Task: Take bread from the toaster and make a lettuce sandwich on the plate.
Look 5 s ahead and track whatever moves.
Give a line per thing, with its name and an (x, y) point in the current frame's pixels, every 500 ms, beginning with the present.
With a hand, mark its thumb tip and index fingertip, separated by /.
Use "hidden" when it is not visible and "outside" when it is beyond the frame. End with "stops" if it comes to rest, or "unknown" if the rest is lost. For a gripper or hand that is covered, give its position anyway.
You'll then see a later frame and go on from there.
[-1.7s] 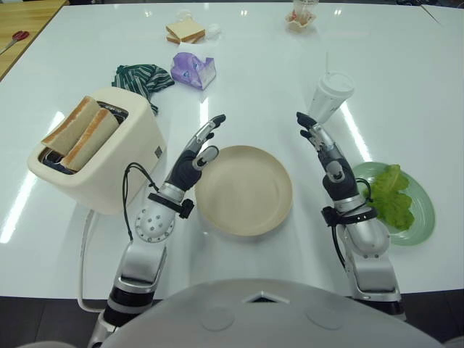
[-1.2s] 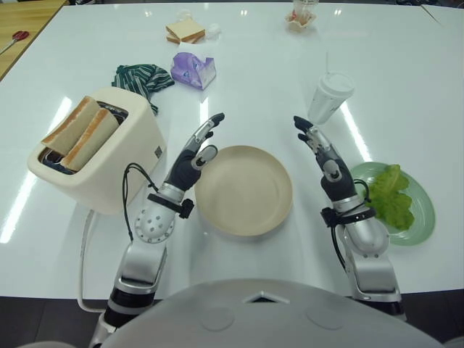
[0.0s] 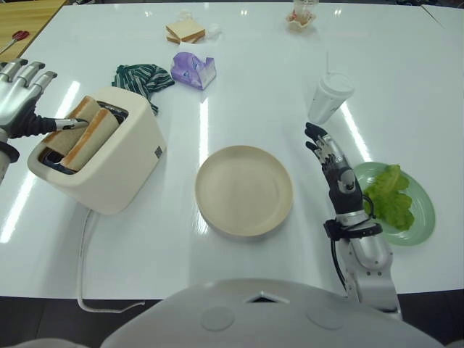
white bread slice: (81, 133) (81, 135) (80, 136) (80, 136) (80, 136) (80, 136) (81, 137) (82, 138) (95, 108) (123, 63) (179, 124)
left robot hand: (88, 123)/(56, 75) (77, 116)/(56, 83) (66, 108)/(56, 92) (66, 106)/(52, 88) (84, 113)/(44, 64) (85, 120)/(46, 74) (84, 127)/(62, 92) (84, 133)/(77, 111) (92, 98)/(80, 72) (111, 43)/(93, 11) (175, 107)/(164, 82)
right robot hand: (347, 178)/(306, 124) (345, 181)/(307, 126) (343, 183)/(307, 127) (342, 184)/(309, 128) (341, 183)/(312, 128) (340, 185)/(312, 130) (340, 186)/(312, 130) (340, 186)/(312, 130) (361, 197)/(348, 154) (396, 215)/(404, 193) (394, 215)/(396, 194)

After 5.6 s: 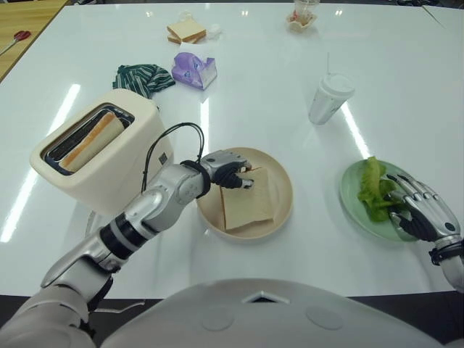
white bread slice: (99, 149) (99, 149) (99, 149) (99, 149) (99, 149) (99, 149) (94, 144) (94, 138) (97, 142) (96, 142) (94, 138)
green lettuce leaf: (380, 191) (385, 191) (387, 192) (388, 192) (392, 193) (374, 171) (303, 163) (243, 181) (236, 186) stops
left robot hand: (252, 183)/(250, 168) (255, 181)/(262, 137) (222, 156)/(215, 89) (172, 141)/(143, 71) (149, 142)/(114, 74) (131, 144)/(96, 86) (112, 144)/(89, 105) (109, 139)/(95, 108) (128, 146)/(101, 107) (116, 135)/(81, 88) (96, 137)/(83, 115)
right robot hand: (392, 215)/(387, 195) (371, 186)/(364, 167) (359, 177)/(358, 153) (383, 197)/(384, 174) (406, 209)/(405, 191) (402, 182)/(398, 167) (338, 166)/(334, 152) (275, 179)/(270, 167) (266, 185)/(260, 173) stops

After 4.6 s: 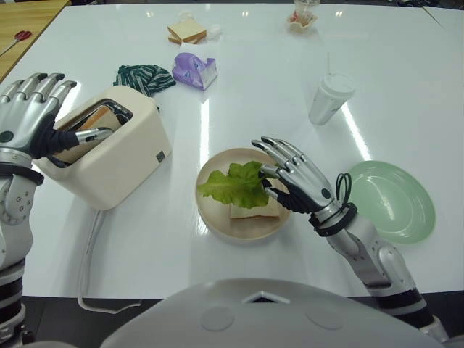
white bread slice: (252, 194) (252, 194) (253, 194) (256, 194) (254, 194) (254, 194) (254, 194) (254, 194) (250, 196) (248, 191) (257, 181)
white bread slice: (96, 141) (94, 137) (89, 124) (84, 97) (115, 89) (220, 150) (252, 174) (256, 186) (250, 193) (247, 187) (257, 174)
green lettuce leaf: (236, 186) (239, 185) (250, 189) (253, 188) (255, 188) (255, 188) (255, 188) (255, 188) (250, 189) (248, 183) (256, 173)
beige plate: (244, 194) (244, 194) (244, 194) (244, 194) (244, 194) (244, 194) (244, 194) (244, 194) (243, 193) (241, 190) (244, 181)
left robot hand: (112, 132)/(75, 83) (96, 134)/(84, 112) (94, 118)/(80, 94) (83, 91)/(67, 61) (114, 79)/(102, 48) (226, 135)/(226, 117) (259, 157)/(259, 144) (263, 171)/(263, 157) (264, 173)/(278, 147) (274, 140)/(314, 76) (214, 129)/(219, 96)
right robot hand: (265, 185)/(260, 173) (268, 185)/(262, 172) (276, 193)/(269, 179) (277, 201)/(271, 178) (272, 210)/(270, 152) (278, 232)/(267, 150) (265, 264)/(241, 189) (259, 263)/(238, 200) (256, 256)/(233, 206) (255, 234)/(233, 194) (269, 206)/(248, 168)

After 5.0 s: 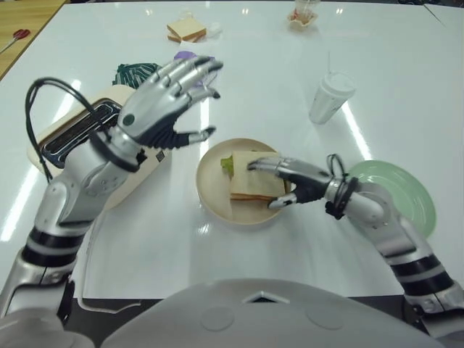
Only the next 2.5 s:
white bread slice: (257, 181) (256, 182) (254, 178) (251, 128) (250, 118) (250, 118)
white bread slice: (257, 174) (256, 176) (254, 173) (251, 122) (251, 112) (251, 112)
green lettuce leaf: (256, 173) (255, 173) (253, 170) (251, 121) (250, 112) (250, 112)
beige plate: (244, 181) (244, 181) (241, 177) (241, 127) (241, 117) (241, 117)
left robot hand: (214, 129)/(219, 96) (194, 257)/(207, 246) (210, 238)/(221, 228) (223, 171)/(231, 161) (223, 169)/(227, 129) (220, 183)/(220, 107)
right robot hand: (269, 206)/(248, 168) (275, 271)/(264, 259) (256, 251)/(249, 238) (257, 177)/(254, 165) (273, 176)/(275, 137) (292, 194)/(300, 120)

